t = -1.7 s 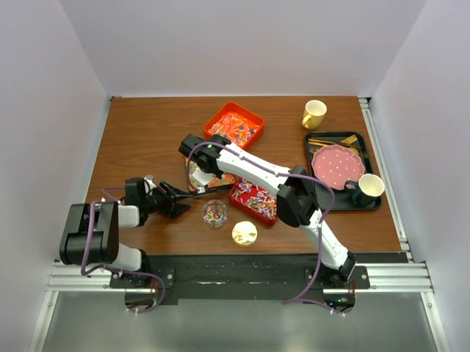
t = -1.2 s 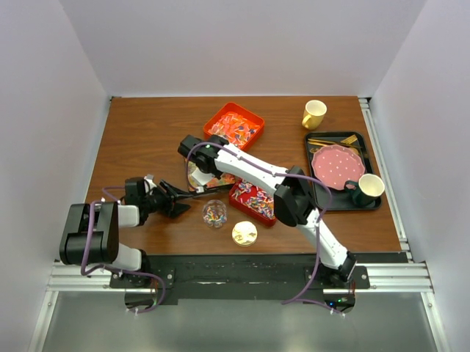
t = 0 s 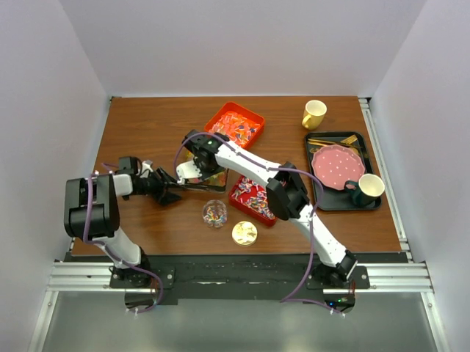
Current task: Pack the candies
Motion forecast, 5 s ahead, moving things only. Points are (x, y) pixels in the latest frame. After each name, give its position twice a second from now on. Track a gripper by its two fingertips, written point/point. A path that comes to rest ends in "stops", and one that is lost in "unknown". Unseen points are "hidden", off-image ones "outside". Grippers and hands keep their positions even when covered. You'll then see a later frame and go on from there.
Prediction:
silver metal scoop: (201, 178) (199, 175) (208, 170) (210, 166) (230, 179) (231, 196) (227, 202) (221, 205) (221, 208) (221, 205) (227, 181)
robot's left gripper: (180, 197)/(185, 187) (160, 190)/(167, 178) (150, 171)/(160, 162) (154, 183)/(164, 175) (155, 184)/(166, 179) (149, 179)/(161, 175) (149, 182)/(161, 178) (149, 181)/(161, 177) (148, 180)/(161, 176) (150, 180)/(162, 175) (166, 164)/(178, 163)
robot's right gripper: (218, 169)/(217, 169) (217, 174)/(217, 173) (227, 168)/(227, 168) (230, 166)/(230, 165) (252, 174)/(251, 174) (253, 186)/(252, 185) (252, 186)/(252, 185) (247, 177)/(246, 177) (246, 174)/(246, 174) (249, 174)/(248, 173) (264, 150)/(264, 149)

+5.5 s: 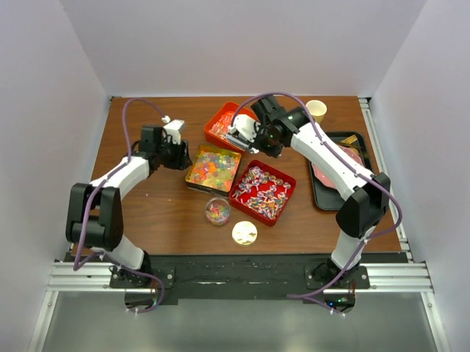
square tin of colorful gummies: (213, 170) (203, 170) (182, 170) (162, 169) stops
orange tray of wrapped candies: (234, 129) (234, 129) (234, 129) (234, 129) (234, 129) (234, 129) (233, 132) (229, 145) (226, 152) (226, 152) (217, 169)
silver metal scoop: (245, 144) (244, 141) (249, 133) (255, 121) (273, 121) (279, 122) (279, 122) (278, 121) (278, 118) (278, 121) (276, 122)
robot's left gripper: (182, 161)/(192, 163) (188, 157)/(191, 158) (139, 163)/(143, 163) (179, 113)/(192, 118) (212, 116)/(225, 119) (209, 109)/(220, 113) (211, 121)/(214, 122) (201, 148)/(203, 148) (201, 131)/(209, 133) (209, 133)/(211, 133) (198, 152)/(198, 152)
robot's right gripper: (269, 153)/(270, 152) (267, 150)/(267, 150) (269, 147)/(269, 146) (277, 133)/(278, 132) (291, 136)/(292, 135) stops

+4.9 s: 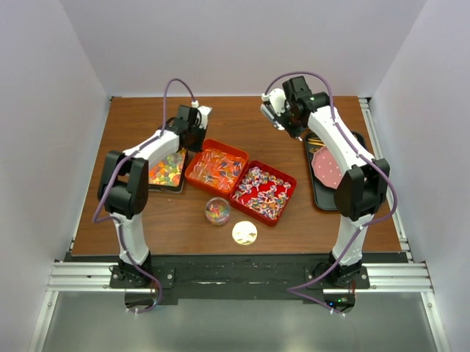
orange tray of wrapped candies: (217, 167) (220, 174) stops
silver metal scoop: (277, 121) (270, 125) (247, 144) (232, 156) (231, 153) (232, 156) stops
robot's left gripper: (201, 148)/(201, 148) (199, 158)/(201, 158) (197, 136)/(203, 136) (210, 143)/(212, 142) (214, 146)/(215, 145) (216, 153)/(216, 153) stops
robot's right gripper: (293, 135)/(294, 134) (287, 138)/(287, 137) (273, 154)/(273, 153) (255, 158)/(255, 157) (251, 152)/(251, 152) (252, 163)/(252, 156) (262, 166)/(263, 153) (252, 162)/(254, 149) (250, 165)/(250, 157) stops

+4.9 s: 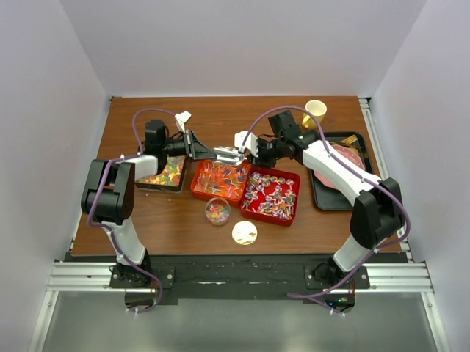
silver metal scoop: (234, 157) (236, 154) (238, 150) (230, 166) (227, 174) (218, 178) (219, 178) (223, 173) (226, 174) (224, 175) (215, 183)
robot's left gripper: (217, 155)/(217, 155) (217, 156)/(217, 156) (192, 153)/(197, 150) (182, 181)/(190, 175) (180, 197)/(189, 189) (187, 201)/(195, 196) stops
robot's right gripper: (251, 166)/(251, 160) (247, 159)/(247, 158) (254, 143)/(253, 142) (246, 147)/(245, 146) (249, 145)/(248, 145) (243, 151)/(242, 150) (244, 152)/(243, 151) (249, 147)/(248, 146) (252, 147)/(251, 146) (250, 150)/(249, 149) (240, 163)/(239, 162)

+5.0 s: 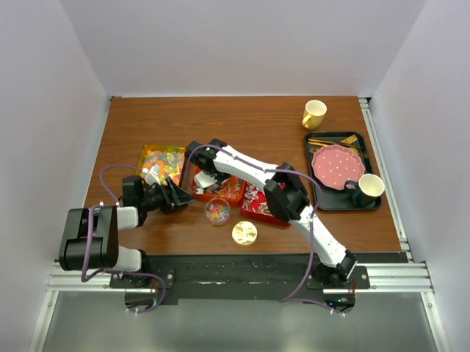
orange tray of wrapped candies: (219, 177) (212, 180) stops
silver metal scoop: (214, 183) (205, 186) (201, 187) (213, 175) (224, 180) (233, 200) (222, 207) (216, 211) (208, 195) (202, 187) (197, 184)
robot's left gripper: (186, 203)/(195, 198) (188, 205)/(195, 200) (186, 200)/(192, 197) (181, 169)/(185, 173) (172, 158)/(178, 160) (155, 163)/(168, 160) (152, 168)/(165, 164) (150, 167)/(163, 162) (170, 173)/(170, 173) (188, 182)/(188, 182) (189, 181)/(189, 181)
robot's right gripper: (239, 164)/(238, 163) (228, 172)/(228, 171) (219, 182)/(218, 181) (228, 168)/(227, 167) (248, 164)/(247, 162) (260, 179)/(259, 178) (250, 178)/(249, 177) (243, 178)/(242, 177) (243, 175)/(243, 174) (238, 171)/(237, 170) (224, 176)/(223, 175)

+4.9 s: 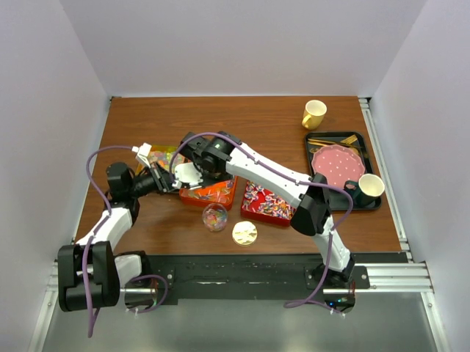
orange tray of wrapped candies: (209, 180) (209, 180) (209, 180) (209, 180) (208, 181) (202, 182) stops
silver metal scoop: (193, 184) (209, 183) (213, 182) (206, 186) (195, 192) (190, 192) (189, 190) (193, 186) (205, 181) (209, 205) (212, 219)
robot's left gripper: (188, 180)/(188, 180) (178, 181)/(178, 181) (166, 204)/(176, 195) (177, 214)/(182, 202) (180, 212)/(184, 201) (178, 213)/(183, 203) (175, 213)/(182, 202) (166, 192)/(176, 181) (163, 192)/(172, 182) (156, 184)/(167, 177) (155, 181)/(166, 174)
robot's right gripper: (226, 174)/(226, 173) (232, 173)/(231, 172) (240, 165)/(239, 164) (236, 161)/(235, 161) (220, 170)/(219, 169) (214, 178)/(214, 177) (205, 184)/(205, 183) (215, 179)/(214, 178) (228, 169)/(227, 168) (239, 184)/(239, 183) (240, 188)/(239, 187)

